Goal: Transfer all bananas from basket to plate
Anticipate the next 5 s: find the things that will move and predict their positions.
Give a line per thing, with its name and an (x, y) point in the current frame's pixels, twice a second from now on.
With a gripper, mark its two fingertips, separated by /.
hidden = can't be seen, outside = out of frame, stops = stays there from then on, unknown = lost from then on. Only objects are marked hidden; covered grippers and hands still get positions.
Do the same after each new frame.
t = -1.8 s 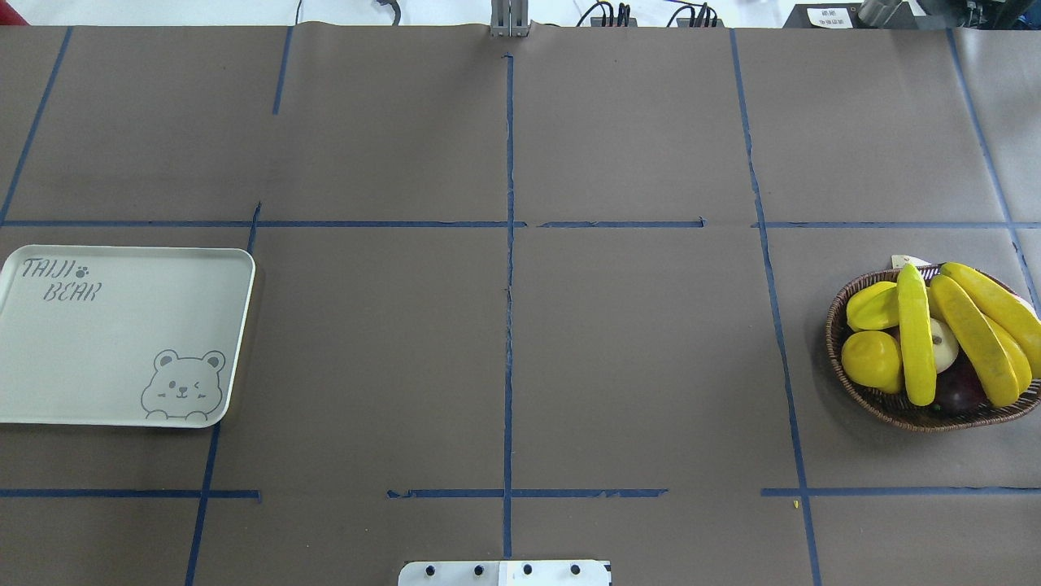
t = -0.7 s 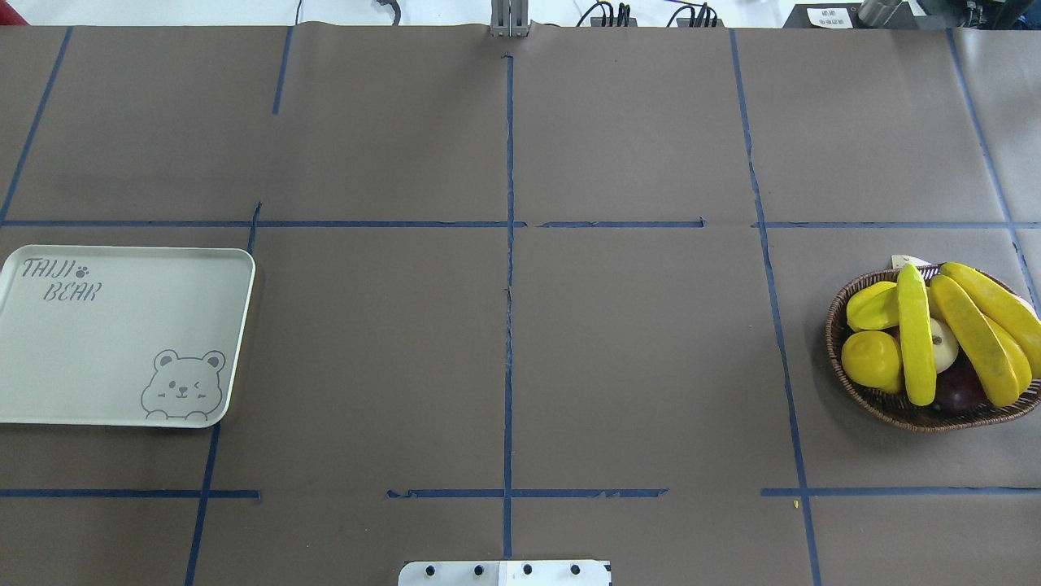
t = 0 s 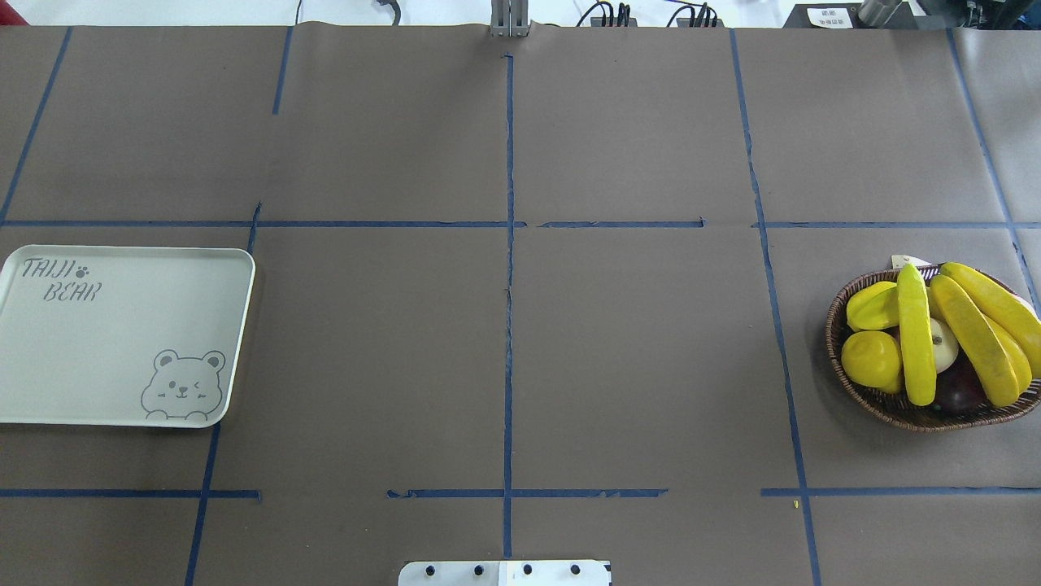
robot's right gripper: outside outside outside outside outside outside outside (1024, 277)/outside (994, 318)/outside (962, 338)/(1030, 315) (953, 357)/(1011, 333)

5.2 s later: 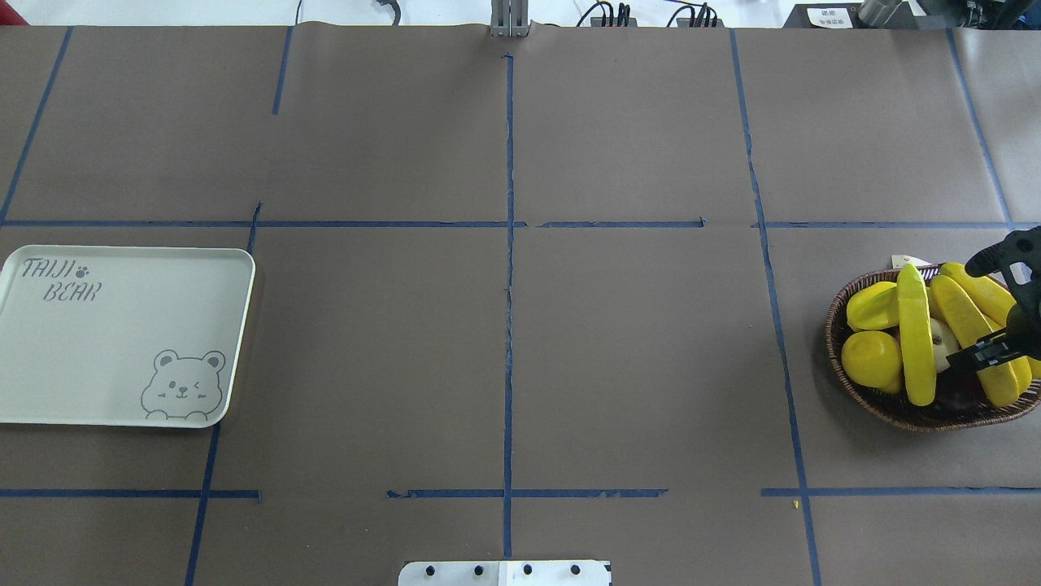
golden yellow banana: (978, 339) (978, 339) (978, 339) (995, 328) (1030, 305) (978, 288) (838, 263) (727, 290) (617, 318) (550, 334) (530, 333)
robot's left gripper: outside outside outside outside outside outside outside (46, 162)/(98, 146) (261, 170)/(313, 138) (396, 188)/(441, 133) (471, 250)/(517, 194)
robot's right gripper: (955, 360)/(1011, 337) (955, 361)/(1008, 337) (954, 359)/(1001, 338) (969, 356)/(1000, 343) (1028, 339)/outside (975, 296)/(1005, 286) (815, 266)/(843, 262) (648, 297)/(681, 298) (569, 327)/(603, 329) (530, 344)/(564, 345) (511, 341)/(545, 342)

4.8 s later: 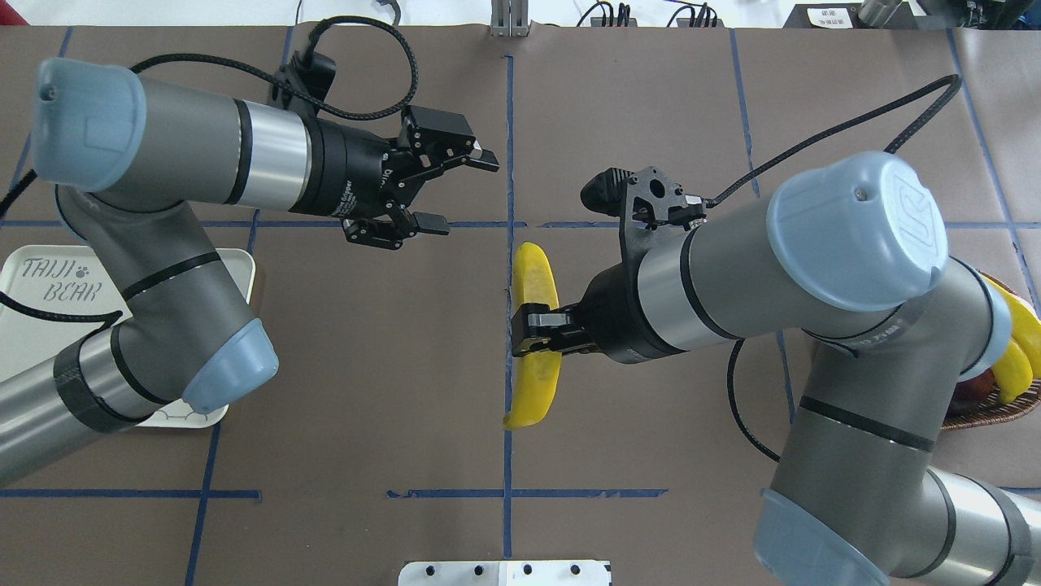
golden yellow banana: (534, 335) (526, 330) (525, 329) (525, 333) (522, 338) (490, 321) (423, 303) (277, 290) (134, 307) (72, 319) (35, 325)
robot's left gripper: (449, 224)/(495, 168) (487, 282)/(536, 229) (507, 309)/(556, 261) (529, 310)/(561, 280) (535, 301)/(553, 283) (520, 291)/(538, 273) (437, 270)/(455, 255) (290, 264)/(310, 254) (148, 282)/(170, 276) (84, 295)/(107, 288) (46, 305)/(69, 300)
robot's right gripper: (515, 344)/(549, 345) (508, 338)/(542, 338) (506, 335)/(540, 335) (505, 335)/(540, 335) (501, 336)/(545, 336) (495, 337)/(572, 338) (530, 330)/(608, 334) (590, 306)/(666, 315) (635, 284)/(712, 299) stops

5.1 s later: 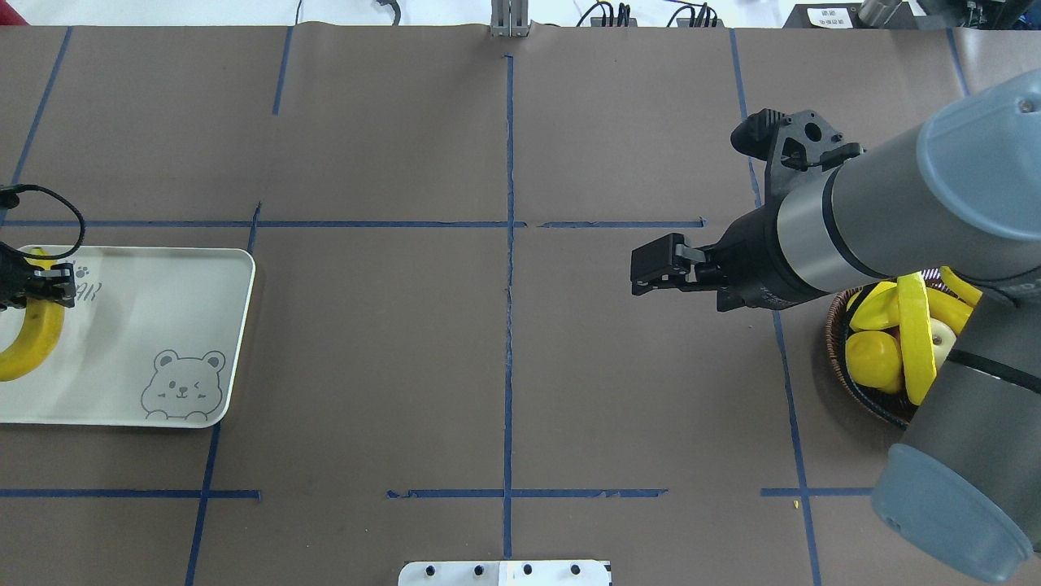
robot's left gripper: (43, 306)/(67, 301) (39, 307)/(62, 302) (1, 292)/(66, 282) (7, 263)/(78, 255) (41, 244)/(110, 232) (63, 245)/(131, 232) (77, 246)/(143, 232) stops
robot's right gripper: (636, 285)/(713, 299) (637, 285)/(714, 299) (641, 282)/(720, 298) (681, 279)/(759, 289) (826, 306)/(906, 303) (887, 311)/(968, 307) (875, 313)/(949, 315) (870, 338)/(941, 338) (878, 346)/(949, 346) (881, 347)/(951, 347) (889, 349)/(947, 349)

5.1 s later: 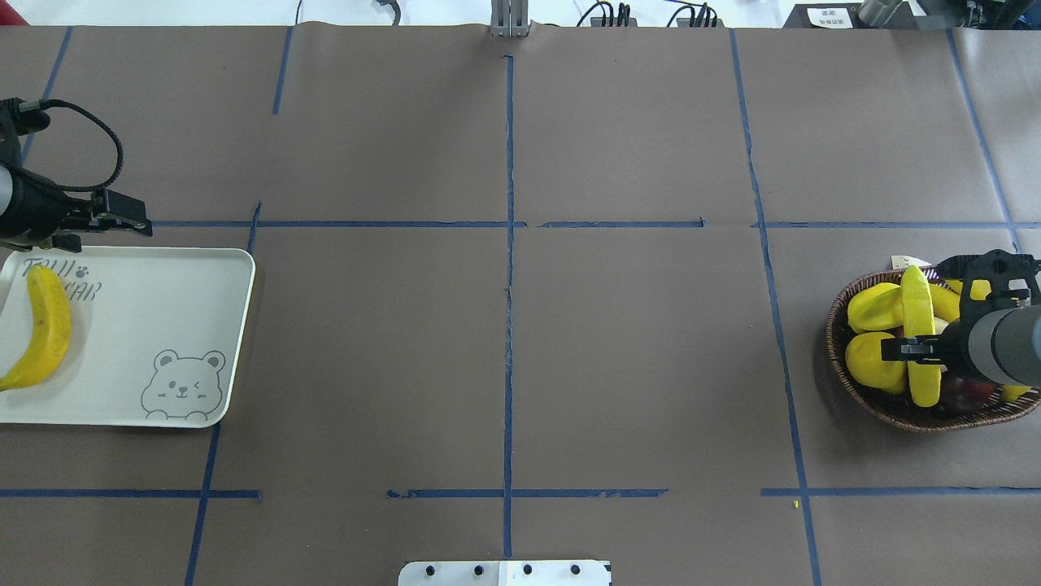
bright yellow banana: (921, 335) (924, 337) (931, 337) (943, 328) (981, 328) (919, 306) (773, 298) (671, 317) (580, 343) (533, 352) (524, 349)
robot's left gripper: (80, 244)/(147, 230) (80, 243)/(146, 229) (79, 243)/(146, 229) (79, 242)/(146, 229) (80, 242)/(147, 228) (93, 238)/(159, 223) (208, 244)/(268, 221) (319, 231)/(367, 192) (407, 245)/(449, 195) (473, 292)/(519, 245) (510, 324)/(553, 284)
robot's right gripper: (889, 349)/(947, 349) (893, 348)/(944, 348) (904, 340)/(951, 341) (917, 332)/(948, 333) (956, 329)/(990, 327) (895, 302)/(928, 298) (748, 280)/(780, 279) (606, 331)/(637, 334) (537, 355)/(568, 357) (513, 351)/(543, 353) (506, 348)/(536, 351)

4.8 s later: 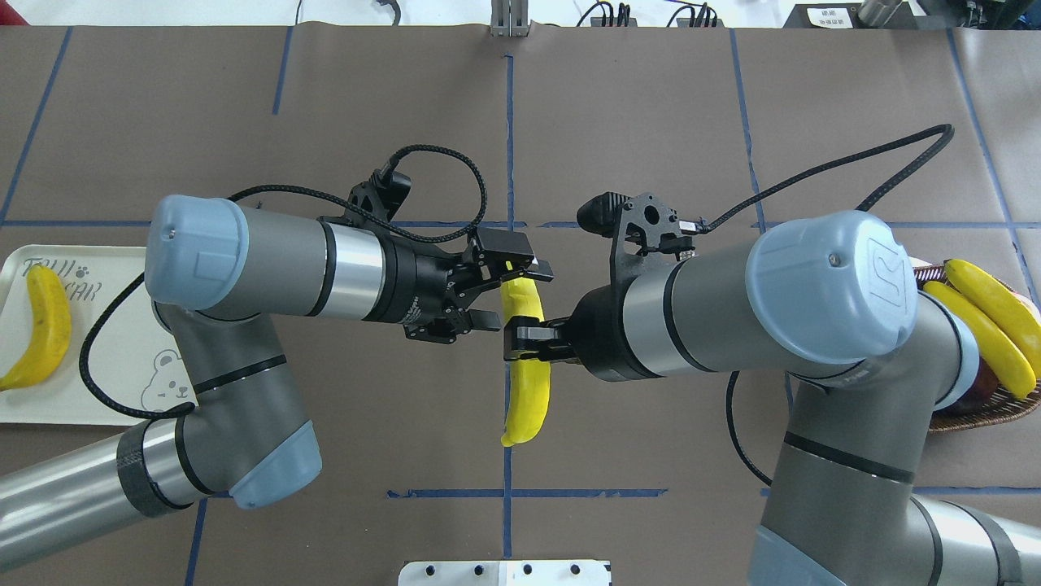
bright yellow banana: (525, 350) (522, 348) (518, 347) (497, 338) (396, 303) (265, 314) (150, 322) (104, 324) (80, 326) stops
robot's left gripper: (499, 316)/(545, 271) (517, 323)/(550, 293) (524, 314)/(543, 297) (505, 304)/(524, 286) (392, 266)/(414, 252) (248, 272)/(274, 265) (148, 286)/(176, 280) (97, 286)/(126, 280) (71, 286)/(100, 279) (54, 287)/(112, 275) (76, 279)/(149, 264)
robot's right gripper: (507, 349)/(538, 351) (506, 348)/(536, 350) (499, 346)/(546, 349) (499, 345)/(575, 351) (550, 343)/(630, 352) (607, 319)/(688, 333) (635, 307)/(715, 322) (640, 307)/(720, 322) (640, 308)/(720, 323) (654, 304)/(734, 318) (738, 303)/(821, 306)

